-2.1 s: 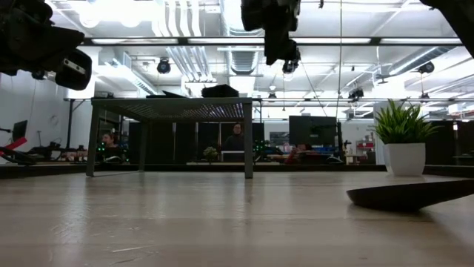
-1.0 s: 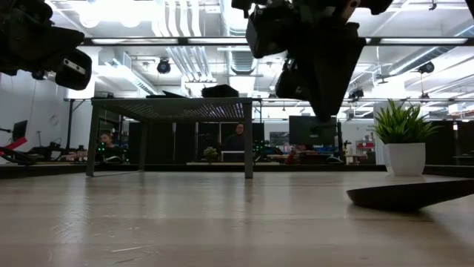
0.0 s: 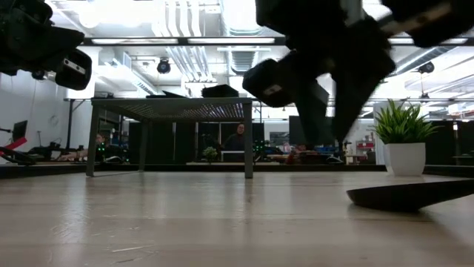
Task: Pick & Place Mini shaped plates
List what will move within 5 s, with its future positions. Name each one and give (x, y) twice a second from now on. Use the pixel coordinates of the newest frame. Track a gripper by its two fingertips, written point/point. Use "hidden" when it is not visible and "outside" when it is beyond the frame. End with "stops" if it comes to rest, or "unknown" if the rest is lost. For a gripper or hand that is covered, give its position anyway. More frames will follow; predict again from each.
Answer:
black teardrop mini plate: (415, 195) (415, 195) (414, 195) (390, 187) (334, 168) (277, 148) (226, 70) (207, 50) (195, 53) (185, 71) (186, 82)
robot's right gripper: (339, 139)/(317, 144) (353, 169)/(322, 171) (367, 197)/(338, 196) (358, 200)/(346, 199) (330, 193)/(329, 193) (283, 154)/(283, 154) (238, 79)/(238, 79) (213, 47)/(213, 47) (208, 60)/(208, 60) (198, 78)/(198, 78) (198, 86)/(198, 86)

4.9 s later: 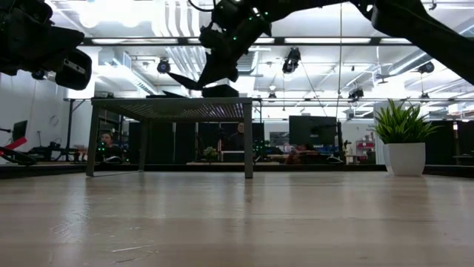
black teardrop mini plate: (187, 82) (184, 85) (179, 95) stops
robot's right gripper: (198, 85)/(198, 85) (197, 89)/(197, 89) (196, 90)/(197, 91) (198, 84)/(201, 87) (231, 76)/(232, 79) (251, 54)/(250, 57) (261, 12)/(261, 12) (331, 41)/(331, 41) (444, 81)/(444, 81) outside outside

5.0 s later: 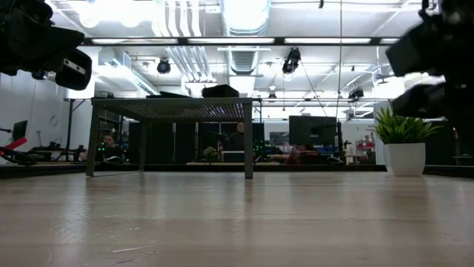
black teardrop mini plate: hidden hidden hidden hidden hidden hidden (468, 182) (468, 182) (468, 182) (464, 179) (459, 175)

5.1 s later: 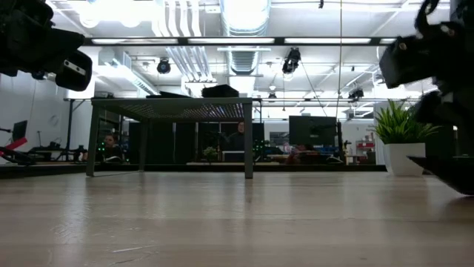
black teardrop mini plate: (458, 174) (359, 110) (244, 39) (223, 28) (203, 26) (186, 57) (177, 78) (179, 85) (181, 93) stops
robot's right gripper: outside (333, 100)/(333, 100) (247, 43)/(247, 43) (217, 23)/(217, 23) (199, 36)/(199, 36) (175, 62)/(175, 62) (178, 85)/(178, 85) (181, 90)/(181, 90) (179, 89)/(181, 86) (187, 68)/(189, 67) (213, 87)/(213, 87)

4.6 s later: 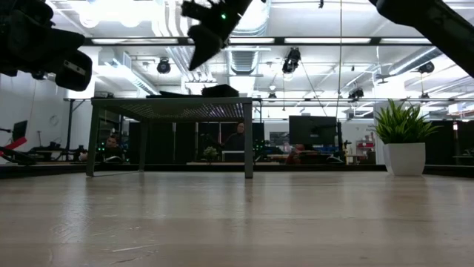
robot's right gripper: (190, 70)/(192, 68) (214, 89)/(214, 89) (212, 98)/(212, 98) (207, 97)/(207, 97) (203, 94)/(203, 94) (207, 98)/(207, 98) (204, 98)/(204, 98) (204, 76)/(204, 76) (241, 42)/(241, 42) (294, 16)/(294, 17) (462, 98)/(440, 101)

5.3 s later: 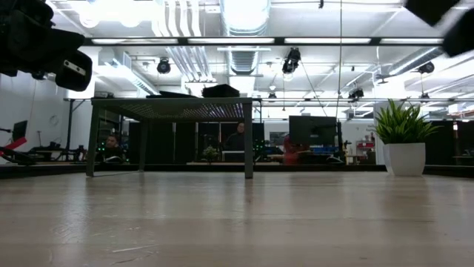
black square mini bowl: hidden hidden hidden (431, 197) (339, 197) (296, 197) (296, 197) (236, 195) (176, 192) stops
robot's right gripper: outside outside outside outside (418, 182)/(418, 182) (334, 136)/(334, 136) (473, 178)/(473, 179) (332, 157)/(332, 158) (249, 153)/(249, 153) (215, 128)/(215, 128) (294, 155)/(294, 155)

